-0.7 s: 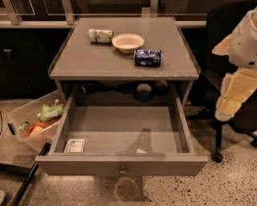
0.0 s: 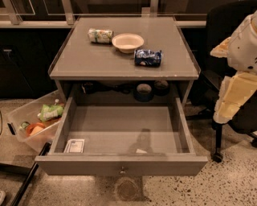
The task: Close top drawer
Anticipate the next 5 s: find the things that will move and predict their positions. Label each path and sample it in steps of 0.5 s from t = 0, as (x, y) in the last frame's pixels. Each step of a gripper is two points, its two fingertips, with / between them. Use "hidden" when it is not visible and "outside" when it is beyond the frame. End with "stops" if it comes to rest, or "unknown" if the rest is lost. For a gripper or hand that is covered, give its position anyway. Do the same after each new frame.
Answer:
gray wooden drawer: (123, 128) (123, 128) (123, 128) (123, 128) (123, 128) (123, 128) (123, 128) (123, 128) (123, 127) (123, 122) (124, 113)
robot gripper with yellow fingers: (210, 54)/(219, 121) (192, 77)/(197, 143) (173, 100)/(175, 165) (170, 102)/(170, 165) (167, 104)/(164, 166) (164, 107)/(158, 166) (160, 111)/(152, 165) (157, 115)/(147, 165) (153, 121)/(147, 164) (150, 125)/(146, 155) (148, 119)/(146, 134)

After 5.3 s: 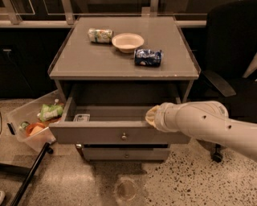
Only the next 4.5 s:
gray wooden drawer: (124, 106) (124, 106) (124, 106) (124, 106) (124, 106) (124, 106) (124, 103) (124, 99) (124, 95) (125, 90)
robot gripper with yellow fingers: (146, 116)/(146, 120) (145, 105)/(144, 109) (146, 106)/(145, 110) (153, 116)/(152, 120) (156, 125)/(155, 129) (153, 130)/(152, 134) (149, 126)/(148, 130) (146, 119)/(145, 128) (146, 112)/(143, 134) (149, 97)/(141, 133)

